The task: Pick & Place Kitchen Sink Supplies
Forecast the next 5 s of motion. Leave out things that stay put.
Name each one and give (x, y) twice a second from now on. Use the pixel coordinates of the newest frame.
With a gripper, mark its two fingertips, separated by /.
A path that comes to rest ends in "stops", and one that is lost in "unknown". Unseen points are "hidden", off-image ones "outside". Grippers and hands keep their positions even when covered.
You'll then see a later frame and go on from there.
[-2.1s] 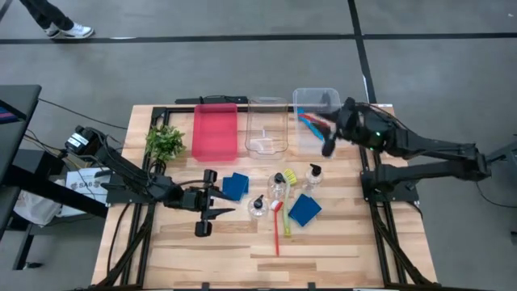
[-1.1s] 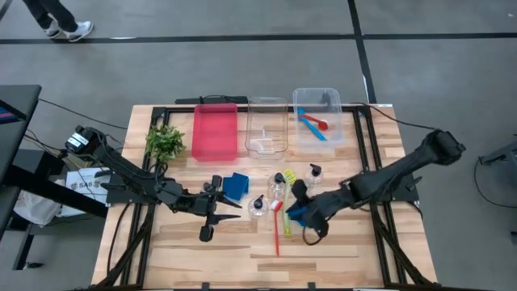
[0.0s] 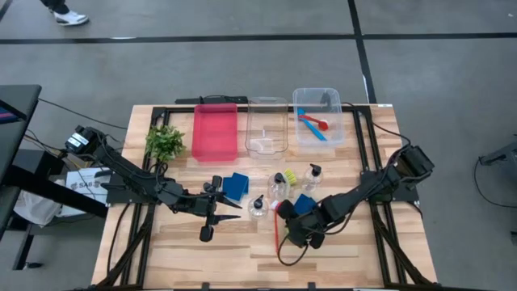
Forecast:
yellow-green dish brush: (288, 200) (290, 200) (300, 201) (304, 203) (305, 202) (306, 202) (306, 203) (308, 200) (316, 188) (326, 161) (331, 127)
clear soap dispenser: (313, 179) (313, 179) (329, 186) (352, 196) (356, 198) stops
robot's right gripper: (289, 231)/(285, 226) (289, 230)/(284, 226) (290, 233)/(285, 229) (289, 232)/(287, 230) (289, 230)/(287, 228) (290, 231)/(287, 230) (288, 236)/(286, 235) (286, 235)/(283, 233) (286, 220)/(284, 218) (295, 176)/(294, 174) (311, 118)/(313, 114)

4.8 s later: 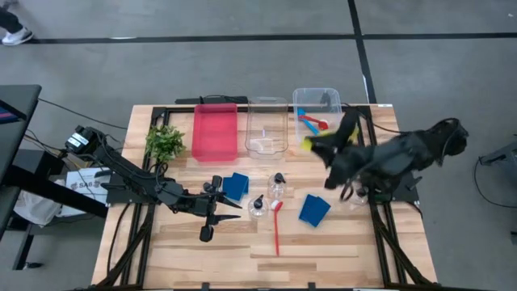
yellow-green dish brush: (331, 138) (330, 111) (327, 90) (324, 98) (320, 102) (313, 110) (309, 117) stops
red dish brush: (315, 121) (315, 121) (315, 121) (315, 121) (315, 121) (314, 127) (313, 132) stops
robot's left gripper: (242, 209)/(241, 217) (242, 209)/(241, 217) (242, 209)/(241, 217) (242, 209)/(241, 217) (242, 208)/(241, 215) (242, 208)/(241, 215) (242, 208)/(241, 215) (242, 208)/(241, 215) (251, 209)/(249, 217) (266, 207)/(265, 216) (263, 211)/(261, 220)
robot's right gripper: (305, 141)/(306, 137) (315, 88)/(318, 85) (315, 62)/(318, 60) (312, 70)/(314, 68) (313, 78)/(317, 75) (310, 80)/(320, 74) (312, 84)/(320, 78) (300, 123)/(304, 117) (299, 174)/(301, 166) (303, 200)/(303, 191) (292, 219)/(290, 212)

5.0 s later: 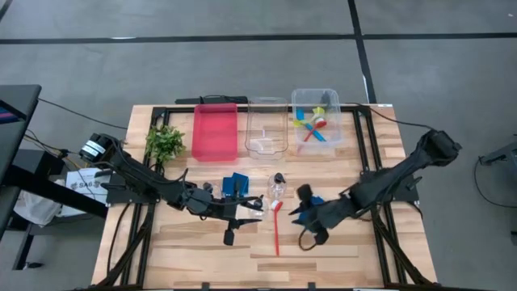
red dish brush: (276, 227) (276, 227) (276, 227) (276, 227) (276, 227) (277, 227) (281, 225) (284, 214) (288, 195) (294, 168) (308, 109)
robot's left gripper: (263, 211)/(261, 220) (253, 203)/(252, 211) (248, 200)/(247, 208) stops
robot's right gripper: (292, 219)/(290, 212) (280, 236)/(276, 232) (281, 245)/(275, 242) (279, 240)/(273, 238) (279, 235)/(274, 233) (280, 233)/(274, 232) (280, 232)/(278, 231) (279, 230)/(278, 230) (277, 231)/(276, 231) (286, 161)/(286, 160) (298, 88)/(299, 87)

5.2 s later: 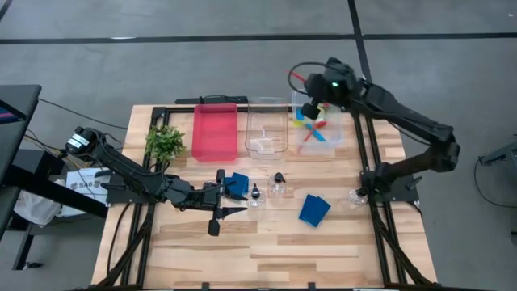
red dish brush: (314, 85) (318, 98) (322, 111) (326, 122) stops
robot's right gripper: (304, 82)/(305, 81) (309, 95)/(310, 93) (314, 101)/(317, 96) (323, 97)/(327, 92) (336, 126)/(340, 120) (347, 157)/(348, 151) (356, 186)/(355, 179) (360, 194)/(360, 188) (360, 196)/(361, 188) (361, 202)/(361, 189) (362, 203)/(360, 192)

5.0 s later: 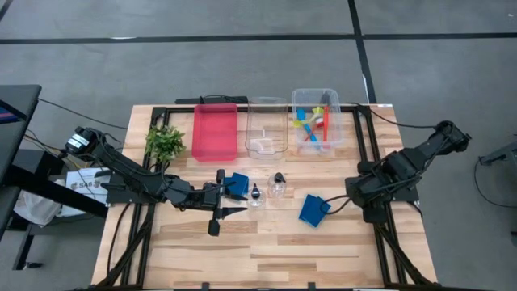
robot's right gripper: (362, 203)/(360, 192) (360, 200)/(359, 191) (355, 193)/(354, 186) (353, 192)/(352, 179) (355, 197)/(355, 183) (363, 200)/(362, 186) (363, 198)/(363, 187) (363, 197)/(363, 188) (364, 198)/(363, 191) (356, 199)/(356, 193) (355, 194)/(361, 184)

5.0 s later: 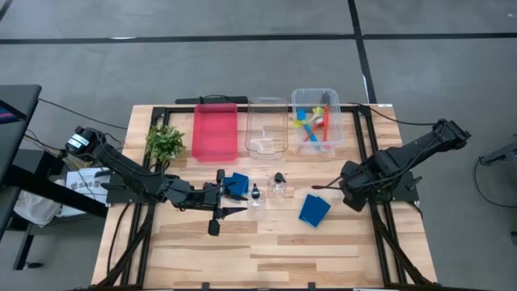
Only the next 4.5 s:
robot's right gripper: (355, 194)/(361, 184) (346, 189)/(352, 180) (347, 188)/(354, 180) (340, 183)/(346, 177) (339, 175)/(340, 175) (331, 172)/(334, 167) (341, 183)/(348, 171) (342, 188)/(349, 174) (338, 190)/(345, 177) (334, 196)/(341, 184)

